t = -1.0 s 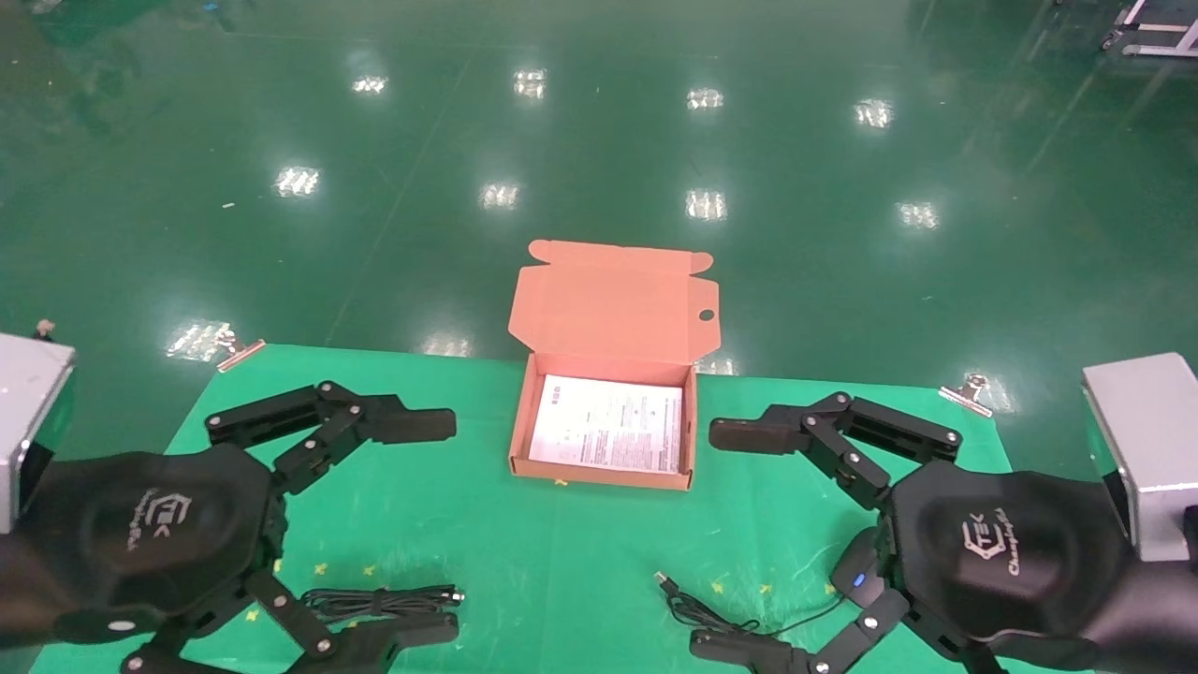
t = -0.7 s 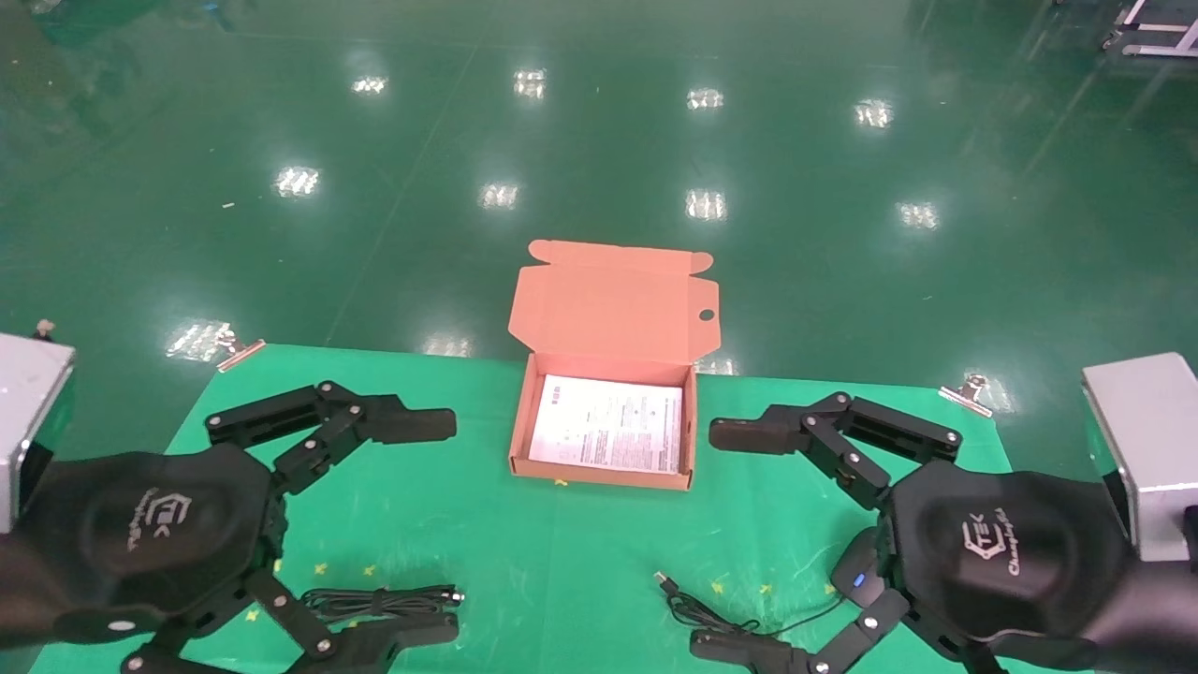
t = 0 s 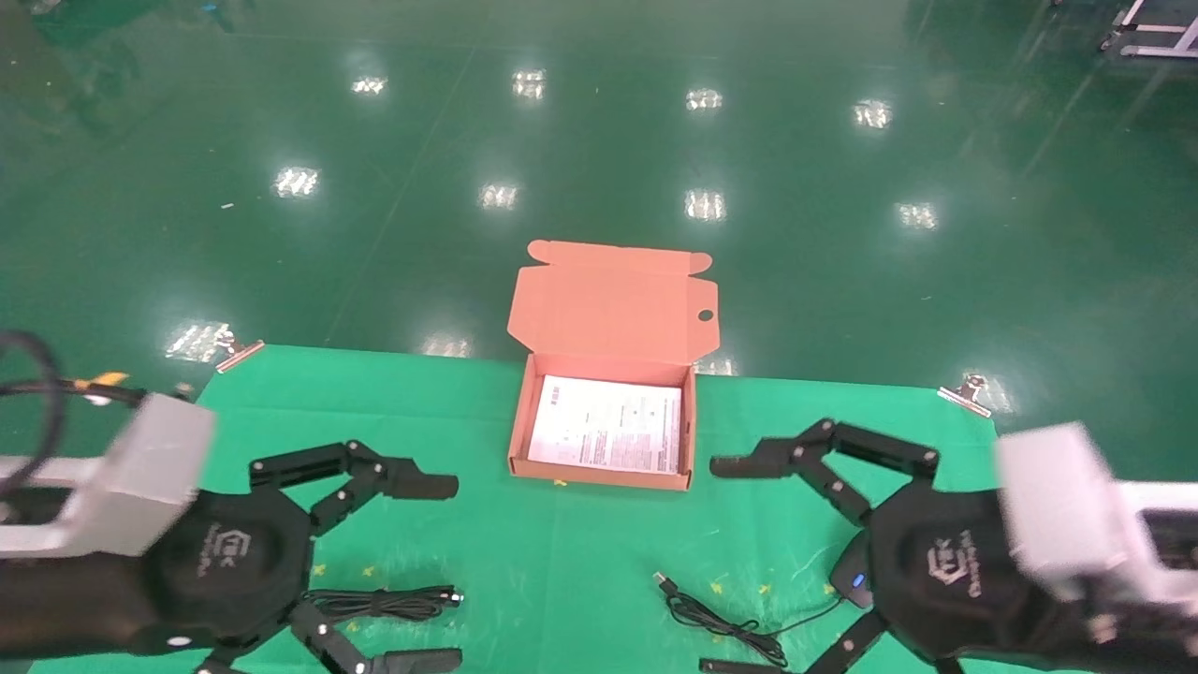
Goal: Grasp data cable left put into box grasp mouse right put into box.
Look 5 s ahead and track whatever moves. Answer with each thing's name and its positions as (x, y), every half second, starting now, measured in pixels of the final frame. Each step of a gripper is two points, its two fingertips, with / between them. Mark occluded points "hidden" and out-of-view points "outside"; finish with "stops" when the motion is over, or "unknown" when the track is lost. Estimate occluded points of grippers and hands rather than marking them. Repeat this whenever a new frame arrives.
black bundled data cable: (380, 603) (380, 603) (380, 603) (380, 603) (380, 603) (380, 603) (380, 603) (380, 602) (380, 601) (384, 571) (406, 429)
black wired mouse: (867, 567) (867, 567) (867, 567) (867, 567) (867, 567) (867, 567) (867, 567) (867, 567) (867, 567) (849, 547) (763, 446)
robot's left gripper: (449, 655)/(454, 517) (403, 655)/(421, 549) (348, 629)/(369, 542) (351, 634)/(361, 556) (373, 640)/(375, 567) (372, 644)/(370, 573) (371, 643)/(368, 577) (374, 635)/(372, 587) (376, 621)/(375, 602) (376, 585)/(376, 575) (396, 413)/(396, 403)
robot's right gripper: (727, 655)/(724, 507) (778, 662)/(742, 552) (800, 658)/(758, 570) outside/(750, 603) outside/(746, 614) outside/(746, 611) outside/(746, 613) outside/(744, 623) (747, 663)/(743, 640) (758, 592)/(758, 584) (769, 341)/(771, 335)

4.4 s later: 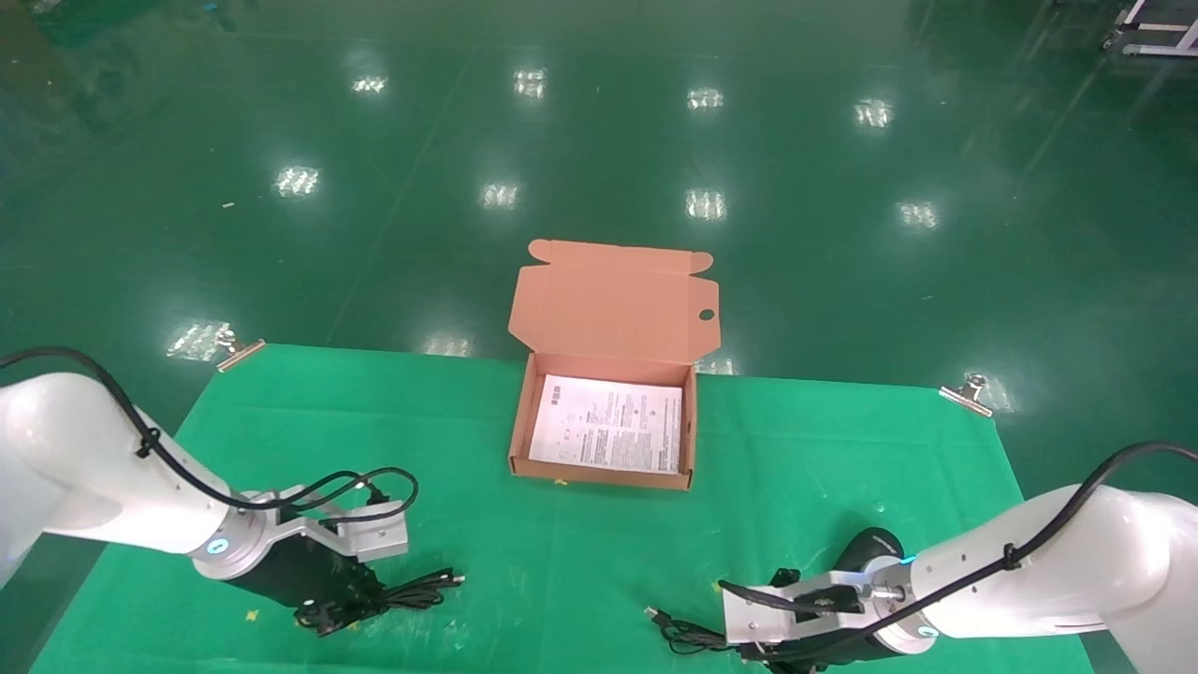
black bundled data cable: (380, 599) (402, 457) (424, 316) (431, 213) (361, 272) (327, 299) (353, 310) (398, 325) (482, 341) (587, 365) (617, 387)
black wired mouse: (867, 567) (780, 466) (694, 365) (620, 279) (607, 330) (572, 394) (558, 418) (571, 430) (578, 438) stops
robot's left gripper: (376, 602)/(376, 592) (388, 450)/(388, 441) (424, 283)/(423, 273) (409, 237)/(407, 226) (326, 293)/(325, 283) (295, 321)/(294, 310) (295, 321)/(293, 311) (344, 335)/(343, 325) (481, 351)/(480, 342) (576, 376)/(577, 367) (601, 393)/(601, 384)
robot's right gripper: (751, 622)/(750, 614) (783, 392)/(784, 386) (663, 195)/(665, 188) (599, 154)/(601, 146) (583, 231)/(584, 225) (560, 317)/(561, 311) (596, 376)/(598, 371) (608, 390)/(611, 381) (671, 351)/(682, 324) (747, 342)/(772, 287) (770, 351)/(801, 284)

